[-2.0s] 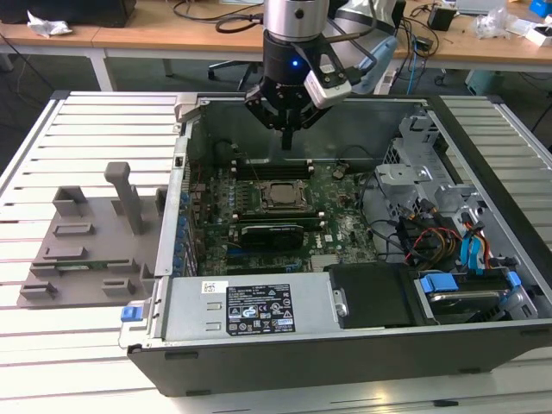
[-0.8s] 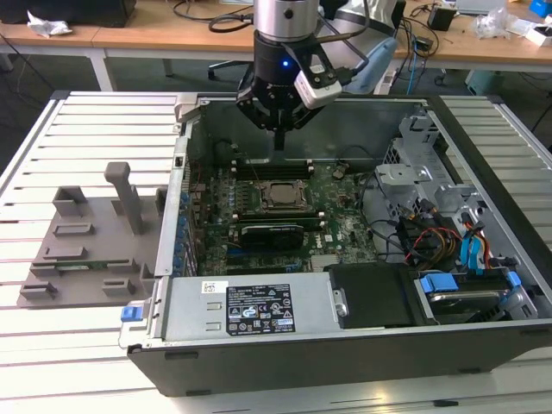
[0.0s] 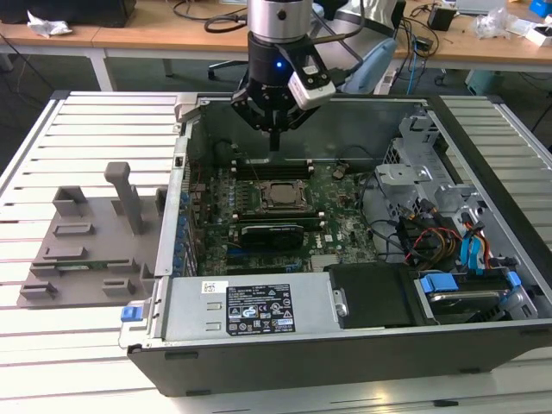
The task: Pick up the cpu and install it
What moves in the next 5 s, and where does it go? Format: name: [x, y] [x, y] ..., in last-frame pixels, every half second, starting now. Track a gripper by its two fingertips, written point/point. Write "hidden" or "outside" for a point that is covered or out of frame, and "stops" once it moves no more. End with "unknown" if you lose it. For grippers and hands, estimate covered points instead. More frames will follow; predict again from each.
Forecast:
gripper: [273, 150]/[273, 150] [270, 151]/[269, 151] [266, 153]/[266, 153] [259, 154]/[259, 154] [251, 154]/[251, 154] [245, 155]/[244, 155] [240, 156]/[239, 156] [239, 158]/[238, 158] [241, 159]/[241, 159] [246, 159]/[246, 159] [248, 159]/[248, 159]

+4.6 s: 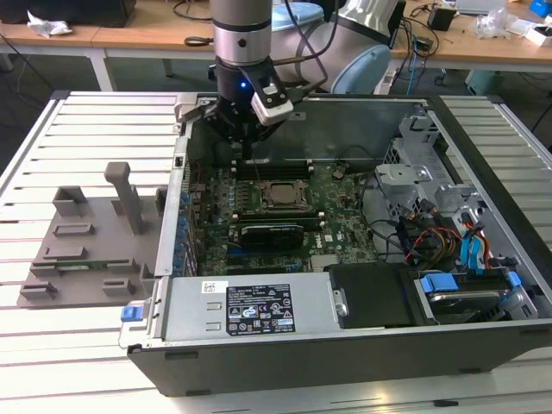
thin metal CPU socket lever: [255, 167] [256, 167] [258, 167] [259, 167] [260, 167] [262, 167] [267, 168] [278, 173] stops
gripper: [247, 159]/[246, 159] [249, 159]/[248, 159] [251, 159]/[250, 159] [253, 159]/[252, 159] [255, 159]/[255, 159] [257, 159]/[257, 159] [259, 159]/[259, 159] [261, 159]/[261, 159] [263, 159]/[263, 159] [266, 159]/[265, 159] [269, 159]/[268, 159]

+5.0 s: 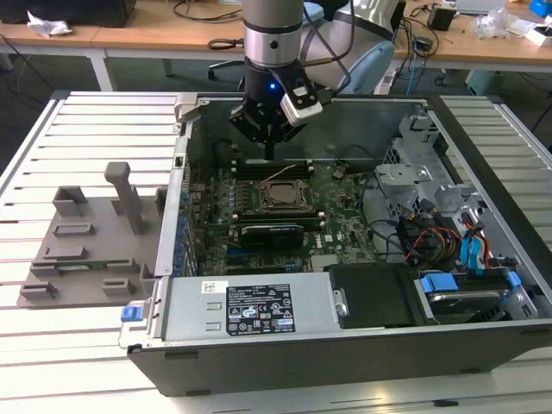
gripper: [269, 159]/[268, 159] [272, 160]/[272, 160] [271, 163]/[271, 163] [271, 166]/[271, 166] [270, 170]/[270, 170] [270, 172]/[270, 172] [270, 173]/[270, 173] [270, 173]/[269, 173] [269, 175]/[269, 175] [271, 176]/[270, 176] [275, 176]/[274, 176]

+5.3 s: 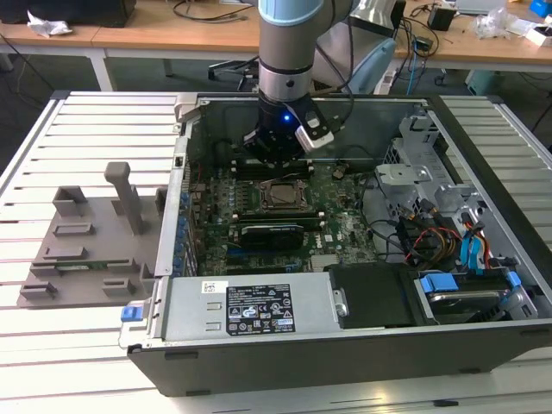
gripper: [277, 177]/[277, 177] [282, 177]/[282, 177] [285, 178]/[285, 178] stops

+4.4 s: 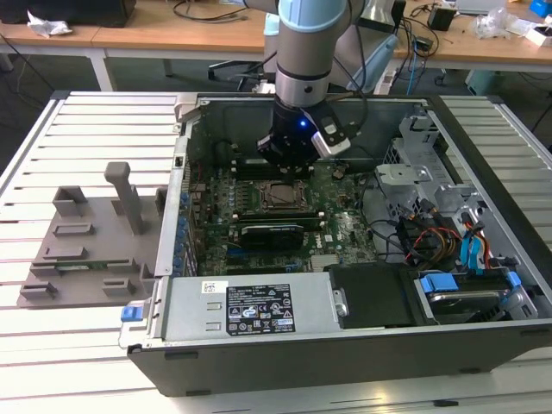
gripper: [289, 181]/[289, 181] [289, 180]/[289, 180] [290, 182]/[290, 182] [291, 186]/[290, 186] [291, 184]/[291, 184] [292, 179]/[292, 179] [293, 174]/[292, 174] [293, 170]/[293, 170] [294, 166]/[294, 166] [295, 160]/[294, 160] [296, 153]/[295, 153]

